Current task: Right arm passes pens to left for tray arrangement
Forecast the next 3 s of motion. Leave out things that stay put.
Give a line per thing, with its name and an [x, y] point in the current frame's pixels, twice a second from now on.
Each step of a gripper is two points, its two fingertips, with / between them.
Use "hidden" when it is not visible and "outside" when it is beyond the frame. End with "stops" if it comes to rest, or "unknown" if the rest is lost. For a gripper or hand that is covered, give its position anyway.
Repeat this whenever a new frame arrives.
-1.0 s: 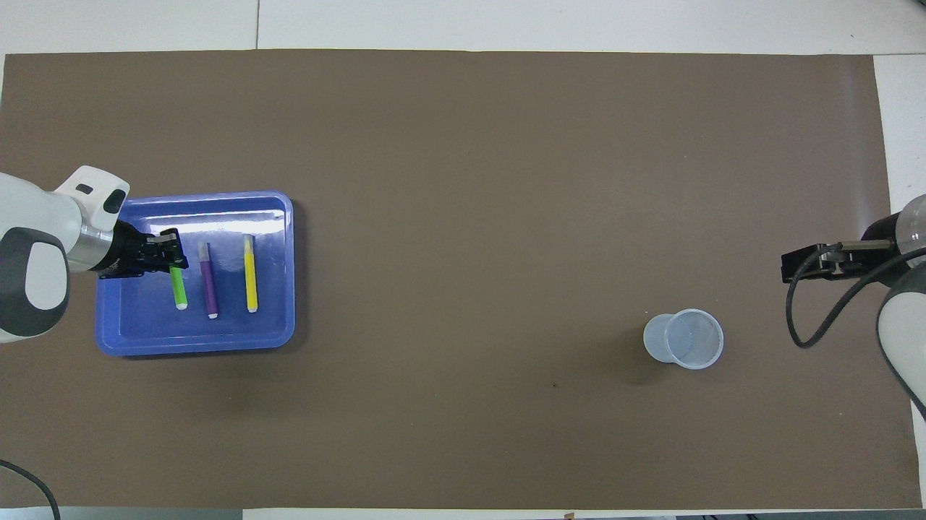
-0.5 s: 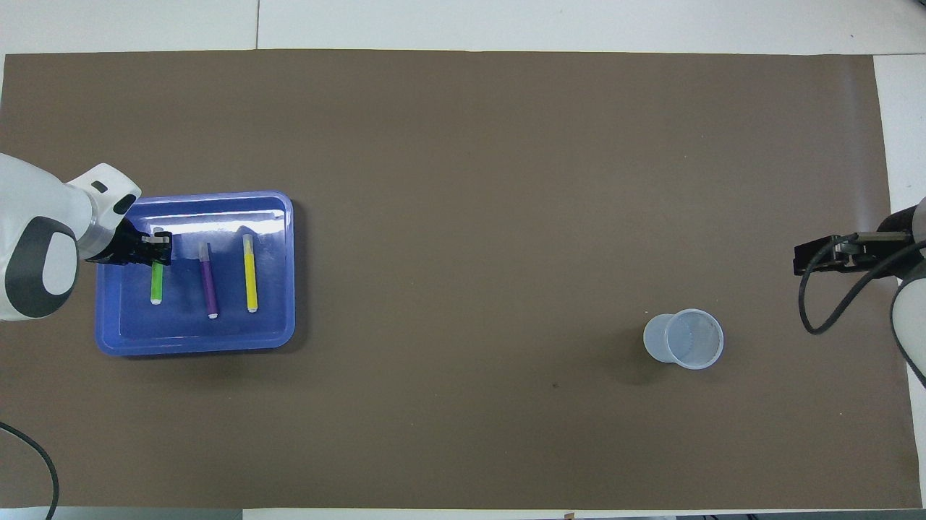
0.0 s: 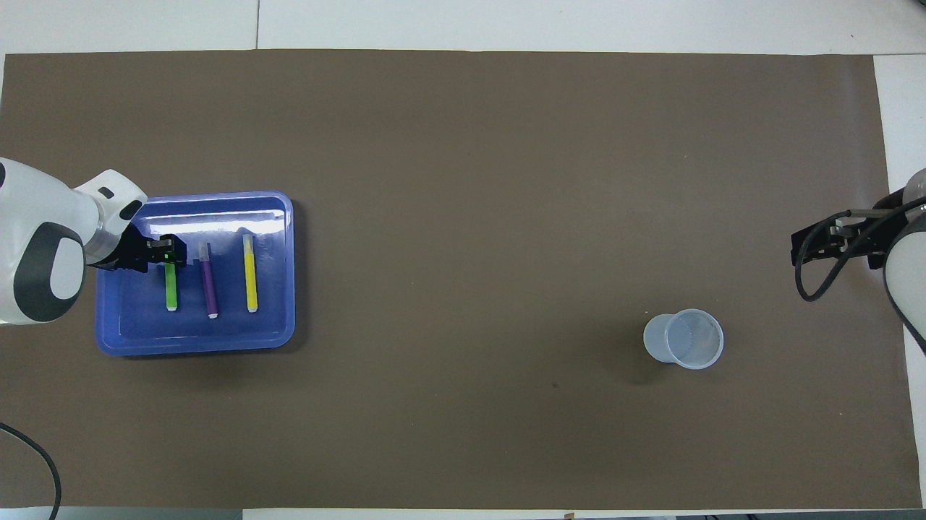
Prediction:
robot's left gripper: [178, 260]/[146, 265] [183, 250]/[131, 257] [210, 228]/[154, 231] [242, 236]/[184, 234] [214, 264]/[141, 267] [195, 277]/[121, 285] [194, 271]/[118, 279]
robot's right gripper: [870, 260]/[797, 257] [880, 258]/[806, 255] [891, 255]/[816, 251] outside/[854, 253] [925, 260]/[847, 253] stops

